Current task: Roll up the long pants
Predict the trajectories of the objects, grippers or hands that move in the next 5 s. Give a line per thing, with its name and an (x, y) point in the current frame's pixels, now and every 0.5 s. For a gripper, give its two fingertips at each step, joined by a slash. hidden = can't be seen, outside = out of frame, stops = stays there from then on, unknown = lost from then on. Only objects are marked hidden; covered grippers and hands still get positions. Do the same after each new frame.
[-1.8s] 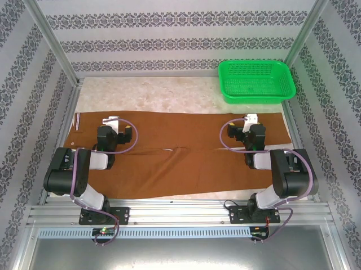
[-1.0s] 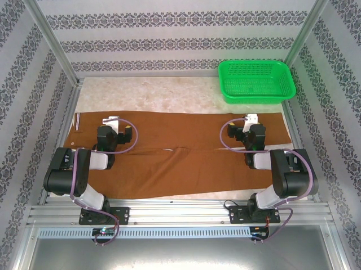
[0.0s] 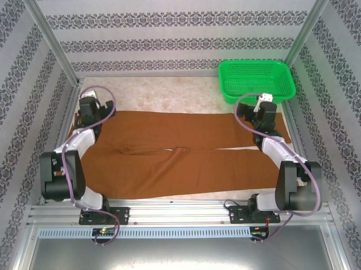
robot's left gripper: (90, 110)/(109, 104) (69, 105)/(84, 94) (73, 125)/(87, 114) (79, 119)/(80, 118) (80, 120)/(81, 120) (84, 118)/(85, 118) (84, 119)/(85, 118) (85, 119)/(86, 118) stops
robot's right gripper: (243, 104)/(263, 108) (245, 102)/(263, 109) (244, 107)/(262, 114) (248, 109)/(263, 116) (262, 121)/(276, 128) (261, 131)/(261, 131) (262, 145)/(269, 148) (282, 123)/(292, 131) (284, 123)/(294, 131) (273, 115)/(285, 123) (243, 113)/(257, 119)

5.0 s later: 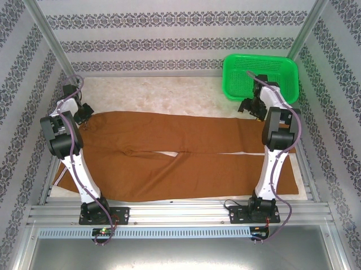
robot's right gripper: (243, 113)/(257, 119) (245, 120)/(259, 126) (238, 122)/(253, 127) (251, 125)/(267, 131) (255, 129)/(256, 130) (250, 139)/(262, 142) (244, 122)/(261, 128) (246, 125)/(253, 127) (249, 130)/(262, 135) (278, 134)/(291, 144) (284, 136)/(285, 136)

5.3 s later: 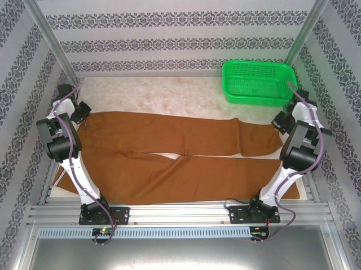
brown long pants: (171, 159) (170, 140) (172, 144) (173, 148) (174, 151) (172, 153) (169, 155) (167, 155) stops
robot's left gripper: (86, 116)/(87, 116) (71, 91)/(72, 90) (69, 89)/(70, 89) (64, 104)/(65, 103) (60, 126)/(60, 125) (59, 134)/(59, 133) (50, 134)/(52, 128) (55, 116)/(59, 106) (43, 102)/(48, 93) (117, 120)/(117, 120) (116, 124)/(116, 124)
robot's right gripper: (278, 131)/(279, 131) (281, 101)/(282, 101) (282, 102)/(283, 102) (291, 115)/(291, 115) (298, 133)/(299, 133) (285, 155)/(286, 156) (276, 160)/(277, 161) (264, 141)/(279, 157) (259, 126)/(276, 138) (209, 151)/(209, 151) (216, 161)/(217, 161)

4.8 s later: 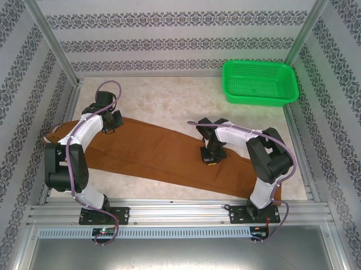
brown long pants: (165, 156) (167, 155) (167, 155) (166, 146) (165, 137) (165, 135) stops
robot's left gripper: (116, 124)/(116, 124) (116, 123)/(118, 122) (120, 119)/(122, 118) (123, 121)/(124, 120) (123, 121)/(124, 120) (122, 117)/(124, 117) (118, 116)/(121, 115) (119, 117)/(122, 117) (119, 117)/(122, 117) (121, 119)/(123, 118) (81, 132)/(89, 125)
robot's right gripper: (211, 164)/(211, 164) (227, 144)/(227, 144) (222, 142)/(222, 142) (207, 157)/(208, 157) (208, 137)/(208, 137) (226, 114)/(243, 118) (267, 122)/(281, 133) (260, 135)/(266, 142) (273, 127)/(273, 127) (269, 139)/(282, 154) (254, 127)/(268, 140)

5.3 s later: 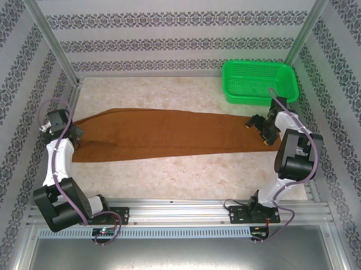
robot's left gripper: (68, 142)/(75, 133) (78, 140)/(78, 140) (76, 106)/(76, 105) (74, 128)/(75, 128) (63, 118)/(67, 113) (96, 133)/(105, 127) (104, 147)/(112, 140) (104, 141)/(111, 133) (105, 140)/(113, 132) (110, 145)/(115, 140) (112, 139)/(112, 139)
robot's right gripper: (249, 128)/(263, 141) (246, 123)/(259, 136) (243, 122)/(255, 135) (238, 122)/(251, 135) (237, 125)/(250, 136) (238, 128)/(253, 139) (234, 129)/(248, 140) (233, 128)/(247, 139) (233, 127)/(246, 139) (231, 128)/(244, 140) (229, 128)/(242, 139)

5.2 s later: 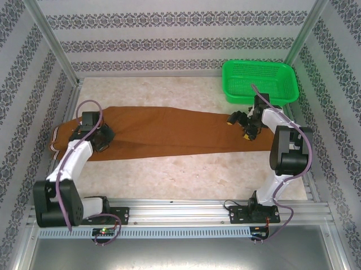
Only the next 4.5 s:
robot's left gripper: (110, 137)/(110, 136) (104, 157)/(111, 153) (96, 139)/(103, 133) (95, 151)/(100, 146) (95, 137)/(99, 134) (95, 135)/(99, 132) (96, 135)/(100, 132) (96, 135)/(100, 132) (96, 135)/(98, 133) (92, 130)/(97, 126)
robot's right gripper: (229, 124)/(242, 135) (229, 122)/(242, 133) (236, 127)/(237, 128) (242, 136)/(242, 136) (262, 142)/(263, 142) (267, 140)/(279, 146) (263, 149)/(275, 154) (265, 150)/(265, 150) (280, 145)/(281, 146) (273, 146)/(286, 154)

